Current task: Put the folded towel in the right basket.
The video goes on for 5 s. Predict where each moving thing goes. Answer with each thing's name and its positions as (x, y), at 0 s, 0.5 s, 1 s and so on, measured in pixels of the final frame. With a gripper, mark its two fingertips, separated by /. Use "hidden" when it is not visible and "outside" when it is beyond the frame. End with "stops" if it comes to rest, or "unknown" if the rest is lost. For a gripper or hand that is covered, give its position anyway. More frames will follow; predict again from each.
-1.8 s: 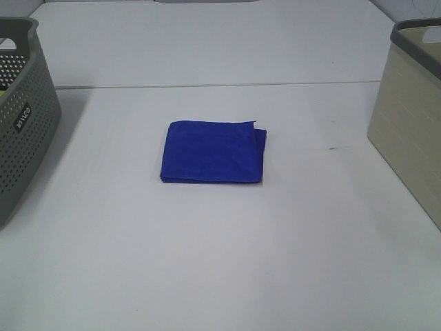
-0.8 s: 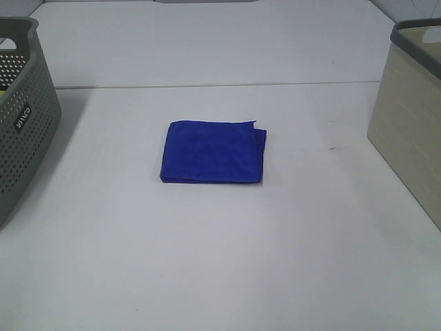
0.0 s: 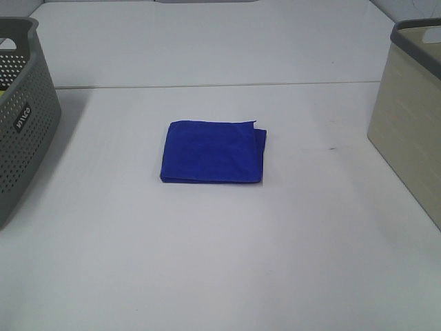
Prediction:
folded blue towel: (213, 152) (213, 152) (213, 152) (213, 152) (213, 152) (213, 152) (213, 152) (213, 152) (213, 152) (199, 154) (195, 146)
black robot gripper: outside outside outside outside outside (325, 45)/(392, 70) (285, 85)/(342, 107) (245, 133)/(292, 151) (239, 135)/(285, 154) (220, 147)/(246, 156) (208, 144)/(213, 143)

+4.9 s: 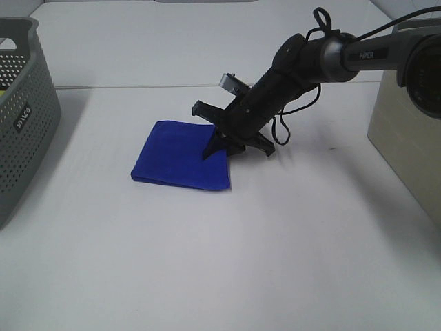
folded blue towel: (185, 156) (231, 114) (422, 10) hidden hidden hidden hidden hidden hidden hidden hidden
black robot gripper: (203, 159)/(209, 157) (220, 107)/(225, 106) outside outside outside outside outside outside outside outside outside

